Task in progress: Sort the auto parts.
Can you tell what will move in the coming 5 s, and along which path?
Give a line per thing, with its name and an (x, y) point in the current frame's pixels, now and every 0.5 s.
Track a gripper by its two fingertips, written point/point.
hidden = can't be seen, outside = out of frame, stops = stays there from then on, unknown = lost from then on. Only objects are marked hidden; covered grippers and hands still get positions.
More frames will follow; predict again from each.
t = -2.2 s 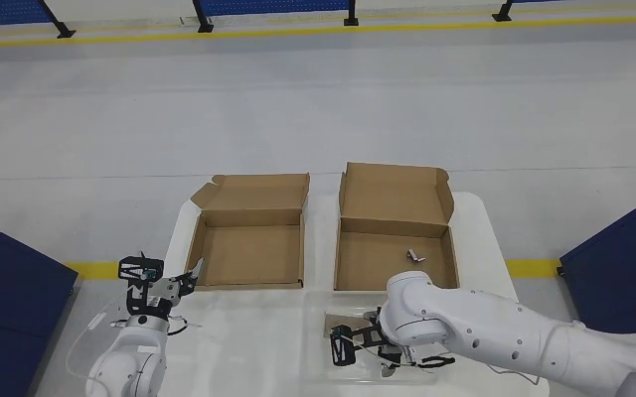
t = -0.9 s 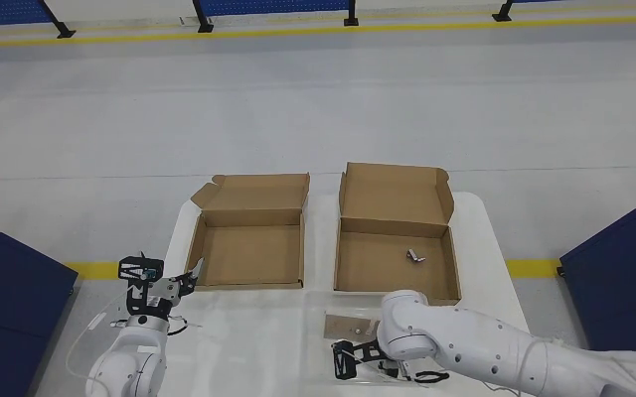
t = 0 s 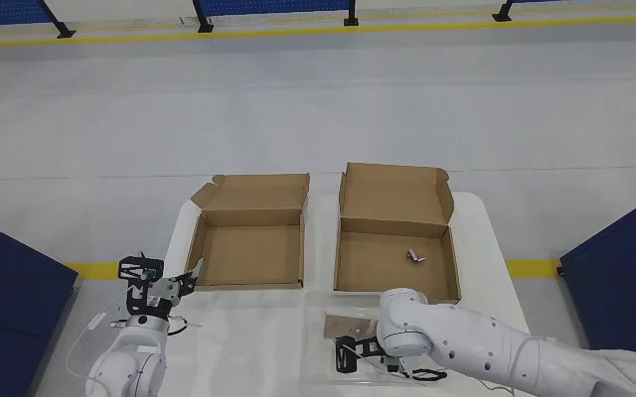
small silver nut: hidden hidden hidden hidden (378, 334) (367, 340) (357, 343) (352, 335) (368, 320) (388, 304) (414, 286)
robot's right gripper: (386, 359)/(386, 358) (385, 342)/(385, 341) (384, 340)/(384, 339) (383, 338)/(383, 337) (380, 334)/(380, 333) (371, 339)/(371, 338) (362, 348)/(361, 347) (355, 337)/(354, 336) (356, 332)/(355, 332) (400, 308)/(398, 307) (417, 290)/(414, 290)

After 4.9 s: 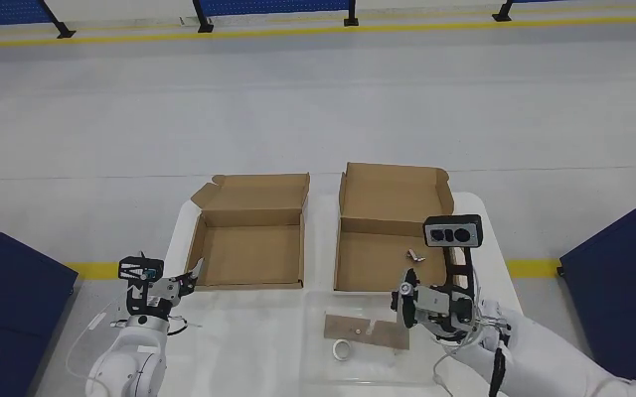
small silver nut: (405, 289) (447, 276) (447, 287) (464, 295) (508, 297) (494, 306) (476, 315) (478, 314) (485, 311) (460, 330) (429, 355)
robot's right gripper: (411, 295)/(408, 295) (453, 284)/(450, 284) (467, 286)/(463, 287) (444, 313)/(441, 313) (513, 306)/(508, 306) (500, 313)/(496, 313) (471, 326)/(468, 326) (490, 318)/(487, 318) (490, 318)/(487, 318) (489, 316)/(485, 316) (429, 361)/(427, 361)

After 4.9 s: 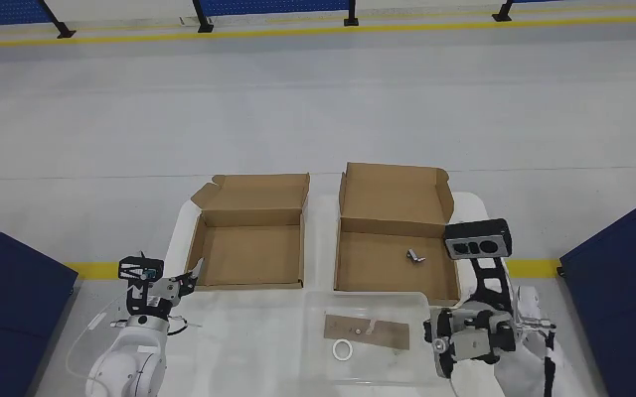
small silver nut: (440, 345) (412, 370) (394, 349) (386, 324) (383, 292) (381, 272) (382, 267) hidden hidden hidden hidden
robot's right gripper: (448, 350)/(445, 349) (416, 378)/(415, 378) (384, 348)/(385, 348) (389, 322)/(389, 322) (387, 297)/(388, 297) (379, 268)/(379, 268) (379, 268)/(380, 268) (387, 263)/(388, 263) (394, 262)/(394, 262) stops

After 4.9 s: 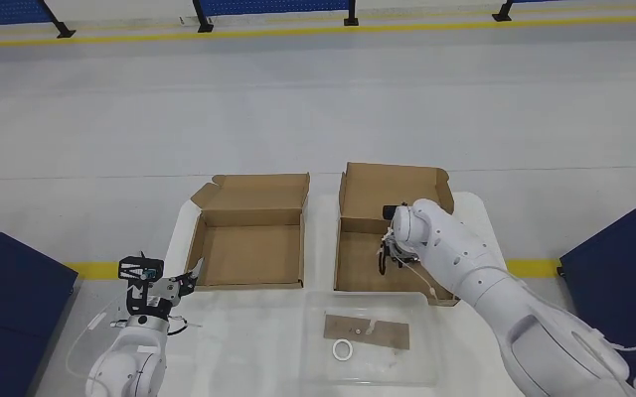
robot's right gripper: (394, 260)/(395, 260) (384, 256)/(404, 257) (372, 240)/(413, 243) (359, 234)/(407, 233) (358, 250)/(404, 234) (348, 276)/(380, 236) (345, 303)/(367, 252) (352, 327)/(362, 268) (351, 345)/(356, 283) (354, 363)/(360, 301) (353, 366)/(358, 304)

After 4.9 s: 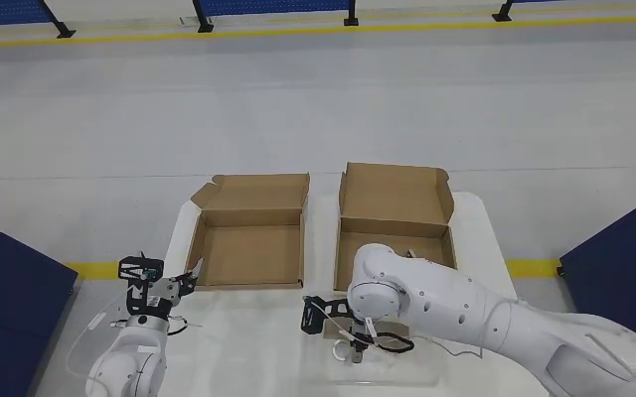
robot's right gripper: (355, 365)/(360, 303) (353, 368)/(360, 308) (351, 367)/(360, 308) (346, 363)/(359, 306) (350, 358)/(363, 304) (356, 345)/(361, 323) (357, 342)/(360, 328) (359, 333)/(360, 332) (360, 330)/(360, 329) (359, 324)/(360, 323) (369, 326)/(370, 325)

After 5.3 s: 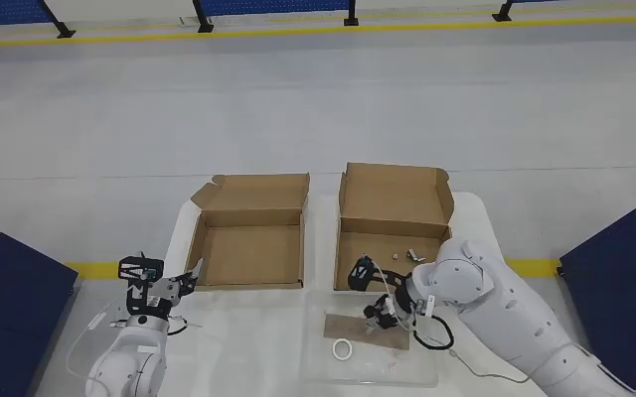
small silver nut: (367, 324) (371, 311) (375, 306) (388, 293) (401, 285) (427, 268) (451, 257) (498, 236) (501, 234) (502, 239) (506, 244)
robot's right gripper: (368, 324)/(368, 323) (374, 312)/(374, 312) (373, 309)/(373, 308) (397, 291)/(396, 291) (402, 289)/(401, 289) (432, 271)/(430, 271) (458, 261)/(455, 261) (504, 240)/(501, 241) (521, 237)/(517, 238) (471, 263)/(468, 264) (544, 242)/(540, 243)

